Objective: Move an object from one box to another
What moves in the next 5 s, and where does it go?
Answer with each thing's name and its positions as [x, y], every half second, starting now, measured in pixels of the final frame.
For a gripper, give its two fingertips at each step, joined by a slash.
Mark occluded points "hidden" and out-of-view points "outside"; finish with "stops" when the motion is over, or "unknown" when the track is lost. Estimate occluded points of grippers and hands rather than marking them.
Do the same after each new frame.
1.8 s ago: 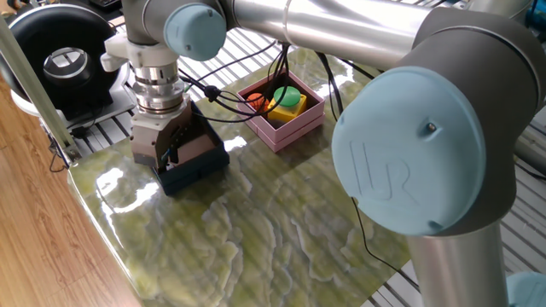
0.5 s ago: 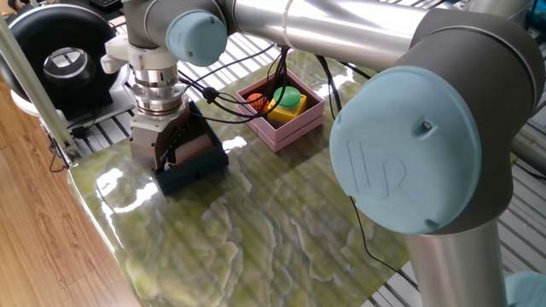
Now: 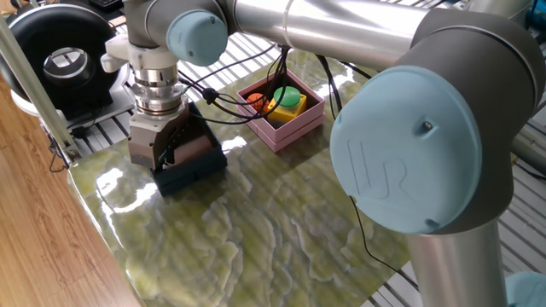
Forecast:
small black and white soccer ball: [166, 162] [166, 162] [165, 159] [163, 152] [161, 138] [169, 113] [186, 92] [193, 87] [193, 87] [207, 82] [234, 75]
robot gripper: [160, 170]/[171, 162] [159, 170]/[169, 162] [158, 166]/[168, 158] [157, 157]/[167, 149] [157, 142]/[167, 132] [165, 118]/[175, 107] [183, 98]/[192, 87] [189, 93]/[199, 81] [188, 92]/[200, 81] [203, 87]/[214, 76] [232, 81]/[240, 70]

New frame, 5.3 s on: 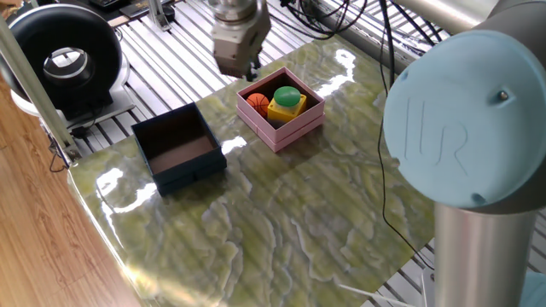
small black and white soccer ball: [251, 74] [258, 83] [261, 88] [267, 81] [276, 75] [282, 76] [284, 78] [283, 84] [281, 89] stops
robot gripper: [249, 80]/[257, 68] [255, 89]/[263, 77] [258, 94]/[265, 82] [265, 87]/[271, 75] [274, 81]/[280, 69] [280, 82]/[286, 70] [282, 84]/[288, 72] [280, 83]/[285, 69] [277, 82]/[282, 67] [260, 75]/[266, 61] [224, 63]/[231, 53]

